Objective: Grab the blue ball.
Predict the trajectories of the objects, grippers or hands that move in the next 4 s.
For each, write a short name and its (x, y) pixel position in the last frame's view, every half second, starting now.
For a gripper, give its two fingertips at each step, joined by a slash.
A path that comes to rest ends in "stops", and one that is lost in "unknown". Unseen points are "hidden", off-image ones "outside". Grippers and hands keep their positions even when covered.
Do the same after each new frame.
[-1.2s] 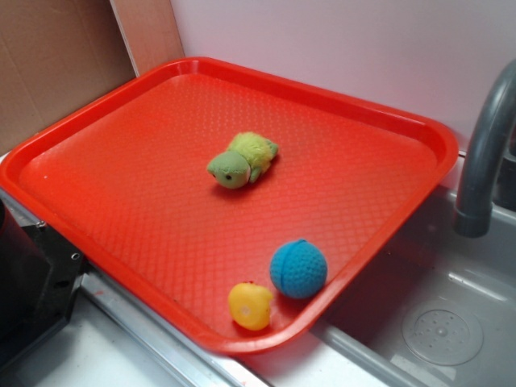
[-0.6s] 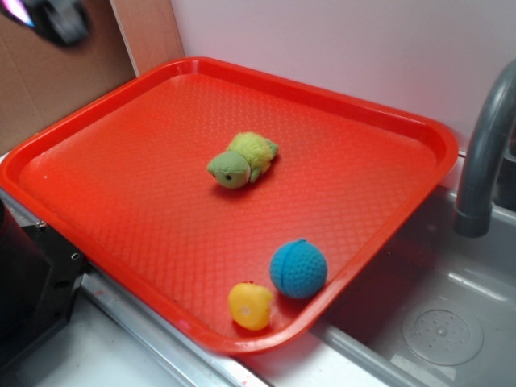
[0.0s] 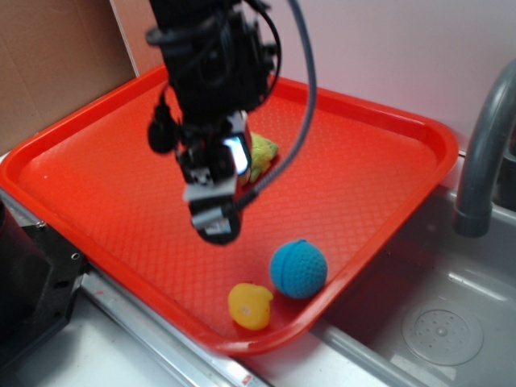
blue ball: (298, 269) (298, 269) (298, 269) (298, 269) (302, 268) (285, 246) (213, 176) (100, 69) (69, 42)
robot's right gripper: (248, 177)/(242, 225) (292, 227)/(290, 280) (298, 232)/(294, 284) (299, 232)/(287, 290) (310, 261)/(300, 318) (314, 272)/(310, 308) (236, 179)/(240, 207) (101, 69)/(125, 86) (72, 50)/(101, 60)

